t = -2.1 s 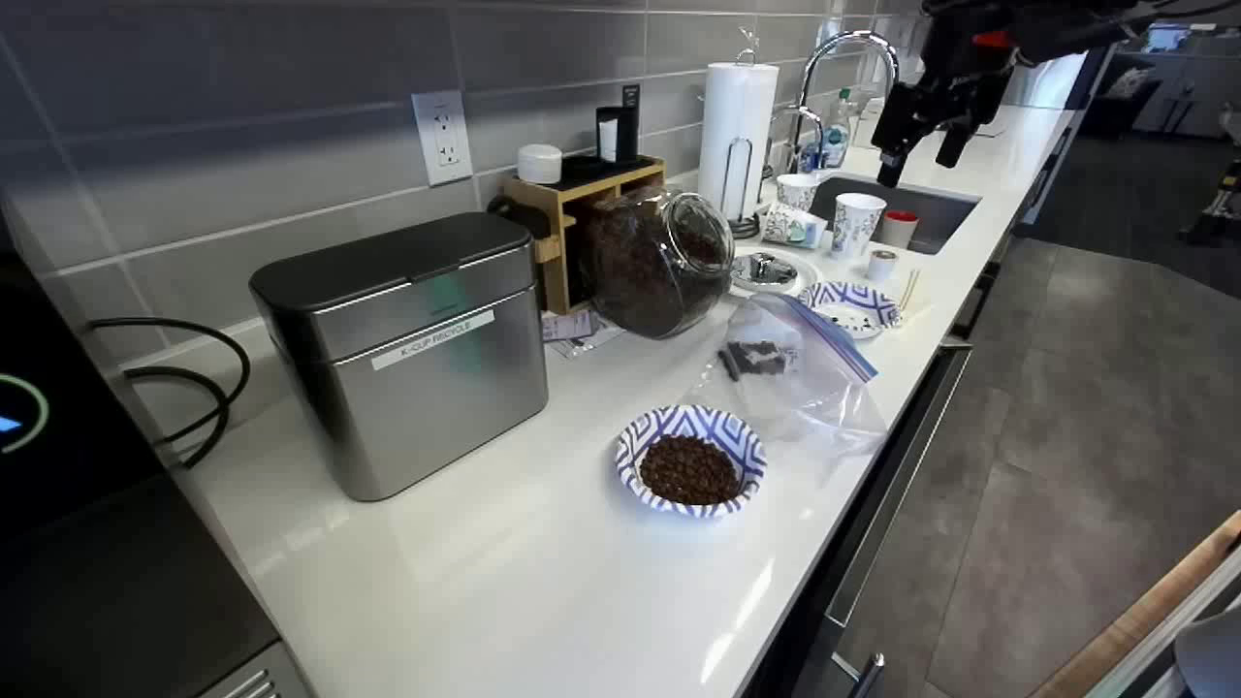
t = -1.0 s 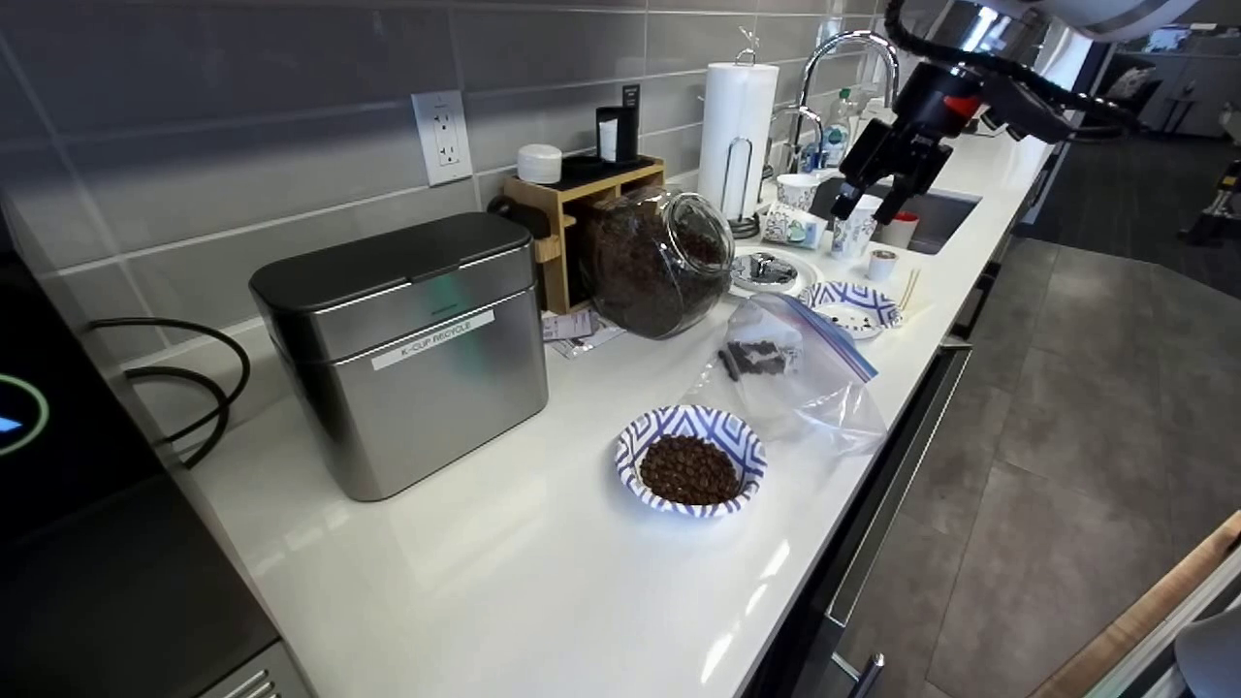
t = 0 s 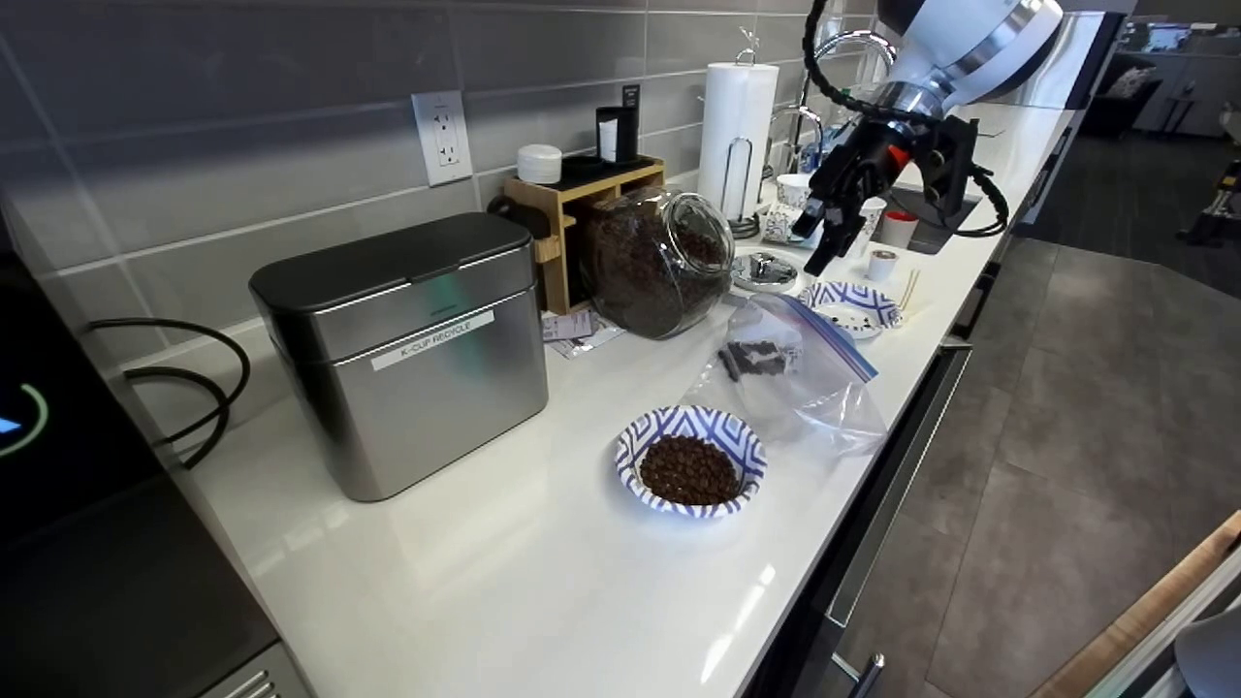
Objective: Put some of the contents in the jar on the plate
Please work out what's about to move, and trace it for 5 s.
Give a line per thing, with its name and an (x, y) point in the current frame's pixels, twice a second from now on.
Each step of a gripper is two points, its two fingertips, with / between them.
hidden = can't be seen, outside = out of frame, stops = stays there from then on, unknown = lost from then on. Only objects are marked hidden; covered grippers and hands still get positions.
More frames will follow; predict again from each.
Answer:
gripper: (808, 272)/(799, 236) (798, 273)/(785, 234) (772, 276)/(756, 233) (754, 282)/(740, 238) (740, 281)/(729, 244) (732, 280)/(723, 249) (726, 277)/(723, 263) (725, 274)/(725, 272) (731, 267)/(730, 265) (736, 255)/(735, 253) (736, 255)/(736, 253)

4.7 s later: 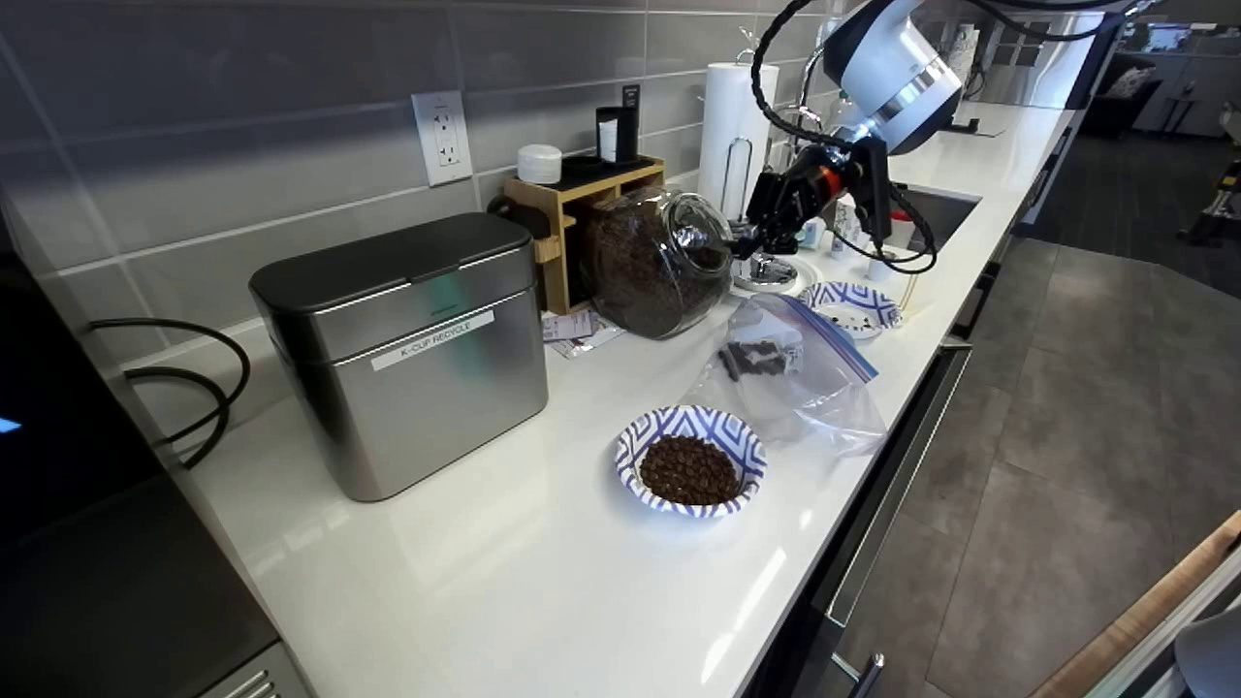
metal scoop: (710, 250) (711, 249) (713, 247) (712, 248) (704, 253) (696, 257) (690, 258) (690, 258) (685, 258) stops
gripper: (736, 256)/(735, 254) (737, 252)/(736, 250) (746, 249)/(745, 247) (747, 253)/(746, 252) (738, 262)/(737, 260) (730, 264)/(729, 263) (725, 264)/(724, 263) (724, 264)/(723, 262) (719, 263)/(718, 262) stops

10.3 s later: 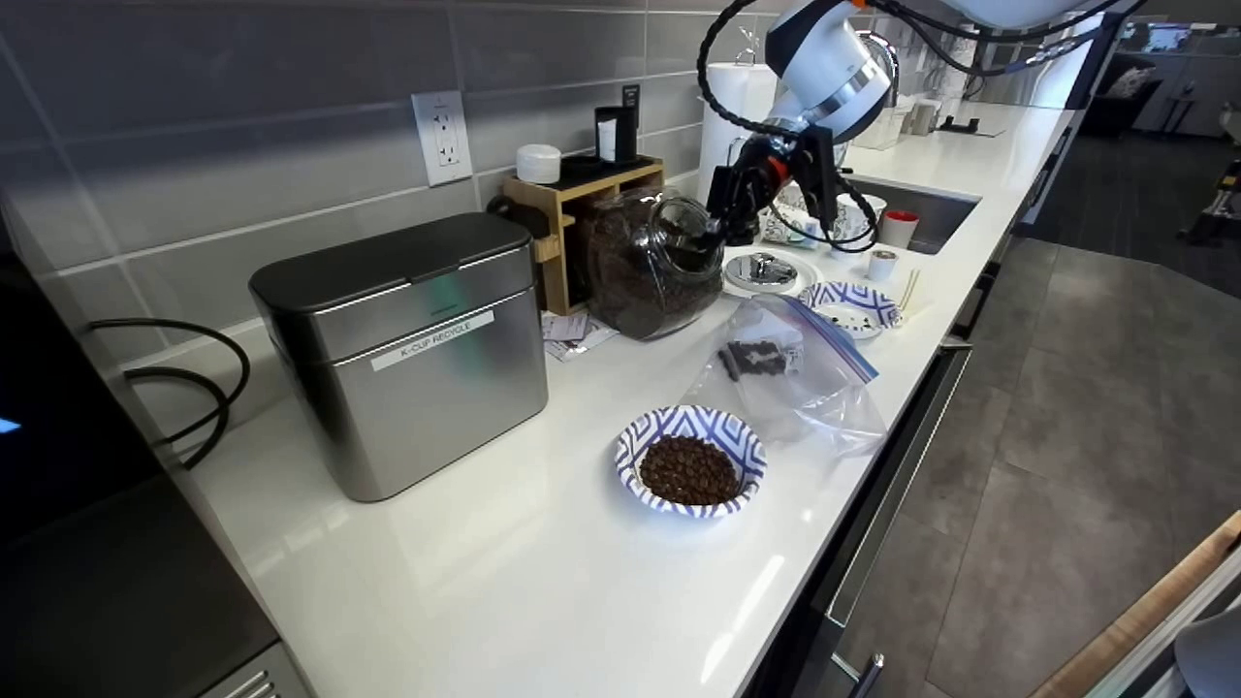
metal scoop: (675, 252) (686, 247) (709, 243) (736, 240) (752, 240) (764, 242) (805, 249) (845, 252) (864, 254) (877, 257) (884, 256)
gripper: (702, 251)/(701, 249) (715, 246)/(714, 244) (738, 246)/(738, 244) (772, 247)/(772, 245) (801, 247)/(800, 245) (803, 250)/(803, 248) (853, 258)/(853, 256) (893, 260)/(893, 258) (913, 259)/(914, 258) (924, 260)/(925, 259) (929, 258)/(929, 258)

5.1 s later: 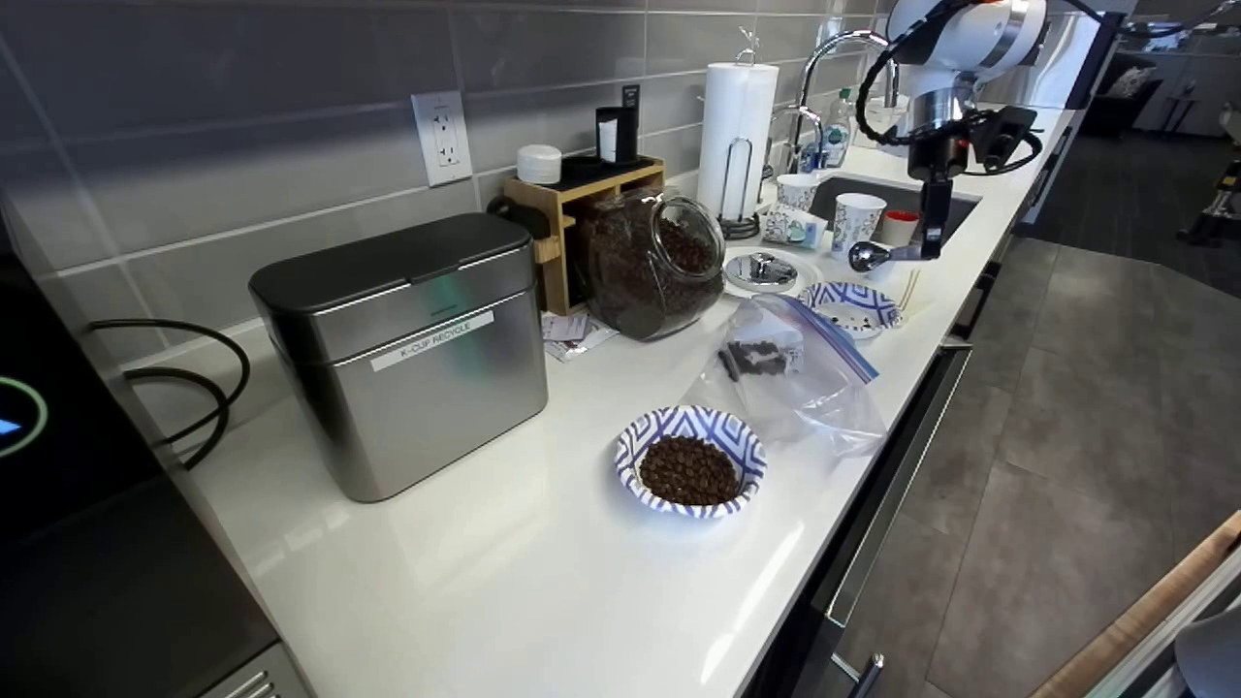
gripper: (928, 258)/(929, 257) (917, 260)/(918, 260) (914, 264)/(915, 264) (913, 260)/(914, 260) (911, 253)/(912, 253) (914, 252)/(915, 252) (917, 248)/(918, 249) (919, 241)/(920, 242) (926, 234)/(927, 236) stops

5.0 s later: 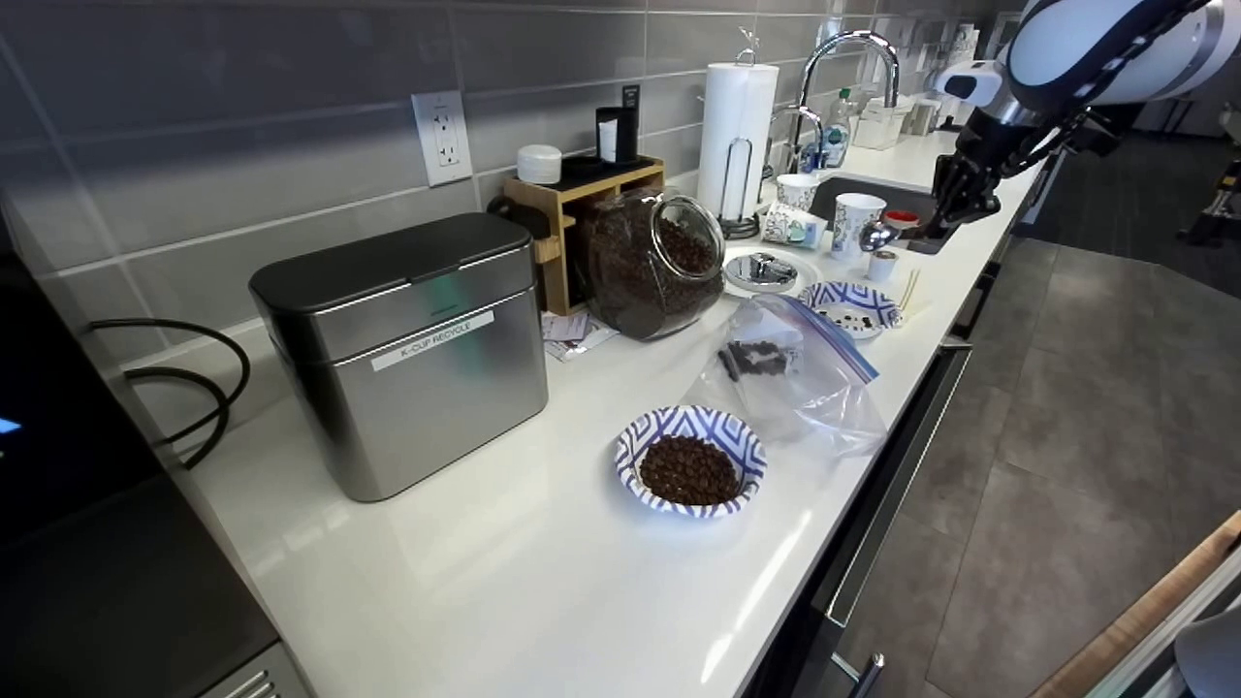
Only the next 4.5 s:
metal scoop: (894, 235) (895, 239) (896, 235) (883, 224) (859, 217) (830, 211) (819, 208) (810, 205) (780, 204) (758, 207)
gripper: (931, 234)/(931, 236) (930, 247)/(931, 248) (932, 247)/(934, 248) (927, 241)/(928, 241) (908, 233)/(909, 232) (877, 221)/(878, 220) (877, 222)/(877, 220) (865, 216)/(865, 214) (833, 208)/(833, 205) (805, 203)/(804, 200)

